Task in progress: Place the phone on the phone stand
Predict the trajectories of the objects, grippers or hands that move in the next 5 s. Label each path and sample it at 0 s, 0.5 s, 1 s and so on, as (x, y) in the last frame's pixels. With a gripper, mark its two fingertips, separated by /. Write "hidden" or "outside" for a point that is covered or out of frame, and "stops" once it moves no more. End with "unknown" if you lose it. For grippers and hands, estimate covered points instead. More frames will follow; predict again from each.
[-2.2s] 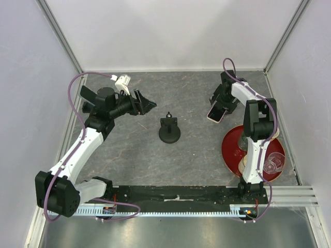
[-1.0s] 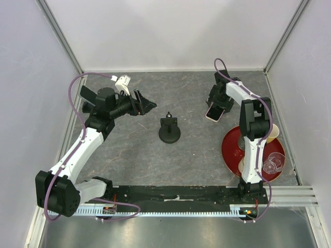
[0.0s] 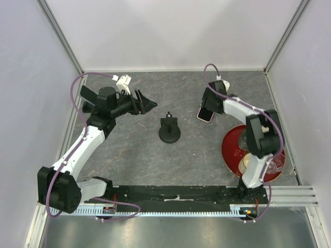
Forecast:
phone in a cream case: (207, 110) (203, 95) (196, 84) (181, 91) (169, 96) (165, 99) (156, 95) (156, 95) (158, 97) (159, 99) (159, 107)
robot's left gripper: (147, 104)/(156, 104) (151, 106)/(159, 106) (165, 102)/(173, 108) (166, 102)/(176, 110) (164, 105)/(164, 105) (160, 106)/(160, 106) (151, 103)/(151, 103) (152, 103)/(152, 104) (153, 106)/(153, 106) (154, 106)/(154, 106) (152, 98)/(155, 106)
robot's right gripper: (203, 105)/(215, 110) (201, 91)/(212, 96) (193, 80)/(203, 85) (175, 89)/(185, 93) (162, 96)/(173, 99) (159, 93)/(174, 95) (172, 92)/(186, 87) (161, 119)/(163, 107) (153, 115)/(154, 108) (155, 112)/(155, 111) (159, 120)/(159, 119)

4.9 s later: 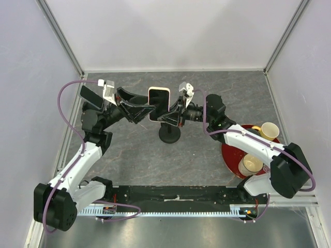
phone in a cream case: (159, 104) (159, 117) (161, 121) (162, 124) (162, 124) (156, 112) (135, 101) (137, 102) (139, 103) (144, 106) (153, 112)
robot's left gripper: (152, 98)/(155, 106) (155, 100)/(157, 106) (160, 107)/(160, 113) (161, 112)/(161, 117) (161, 116)/(161, 117) (154, 104)/(154, 105) (130, 95)/(131, 95) (132, 96)/(133, 96) (132, 96)/(133, 96) (138, 98)/(139, 98) (150, 105)/(150, 106)
robot's right gripper: (158, 118)/(158, 117) (162, 129)/(162, 128) (164, 132)/(164, 131) (166, 135)/(166, 134) (166, 135)/(166, 134) (163, 123)/(169, 109) (170, 117)/(183, 113) (171, 122)/(182, 118) (172, 124)/(179, 122) (176, 122)/(177, 122) (173, 122)/(174, 122)

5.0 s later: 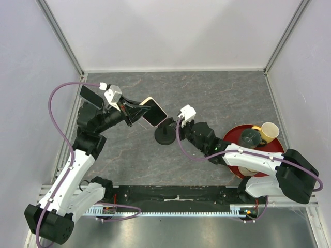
phone in a cream case: (153, 112) (158, 115) (158, 115) (158, 115) (159, 116) (163, 124) (171, 124) (171, 123) (168, 124) (166, 126) (164, 118)
black round-base phone stand: (165, 131) (165, 131) (164, 131) (164, 131) (164, 131) (161, 132) (158, 134) (158, 135) (158, 135) (160, 134) (159, 129)
robot's left gripper: (149, 105)/(150, 106) (155, 109)/(155, 110) (154, 108)/(155, 108) (154, 108)/(155, 108) (155, 108)/(155, 109) (161, 121)/(161, 122) (172, 117)/(172, 118) (171, 117)/(171, 118) (168, 119)/(168, 120) (164, 122)/(165, 123) (166, 115)/(167, 115)
robot's right gripper: (173, 123)/(174, 122) (171, 122)/(173, 120) (171, 122)/(175, 119) (171, 120)/(173, 118) (172, 120)/(173, 119) (169, 116)/(169, 116) (166, 119)/(166, 119) (165, 119)/(165, 119) (165, 119)/(165, 119) (169, 123)/(169, 123) (175, 122)/(175, 122)

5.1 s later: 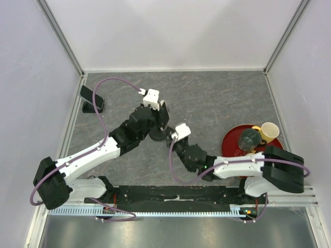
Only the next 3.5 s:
phone in a cream case: (163, 115) (141, 114) (112, 115) (94, 113) (88, 109) (87, 108) stops
black round-base phone stand: (159, 128) (139, 128) (112, 128) (96, 125) (91, 122) stops
robot's left gripper: (161, 109)/(162, 109) (140, 109)/(142, 109) (102, 111)/(103, 111) (88, 106)/(89, 106) (83, 103)/(84, 103) (68, 103)/(85, 103) (60, 113)/(74, 102) (103, 107)/(117, 102)
robot's right gripper: (165, 129)/(170, 127) (191, 111)/(204, 108) (175, 125)/(187, 119) (174, 124)/(186, 117) (176, 124)/(187, 117) (175, 124)/(187, 117) (181, 121)/(196, 115) (190, 114)/(208, 114)

